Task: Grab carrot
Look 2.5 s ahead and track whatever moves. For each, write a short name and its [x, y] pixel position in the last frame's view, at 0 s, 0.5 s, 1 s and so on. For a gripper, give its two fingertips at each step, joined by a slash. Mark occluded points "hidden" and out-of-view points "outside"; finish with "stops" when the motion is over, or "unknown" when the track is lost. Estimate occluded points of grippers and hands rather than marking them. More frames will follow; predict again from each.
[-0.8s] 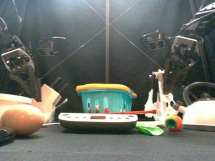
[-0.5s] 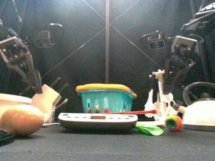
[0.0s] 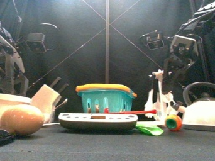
left gripper: [8, 99]/[22, 103] [8, 100]/[22, 103] [16, 93]/[29, 101] [27, 86]/[37, 96] [31, 83]/[40, 94] [51, 84]/[54, 84]
right gripper: [164, 94]/[166, 94] [160, 94]/[163, 94] [159, 94]/[162, 94] [160, 95]/[163, 95] [163, 98]/[165, 98] [167, 114]/[175, 119]

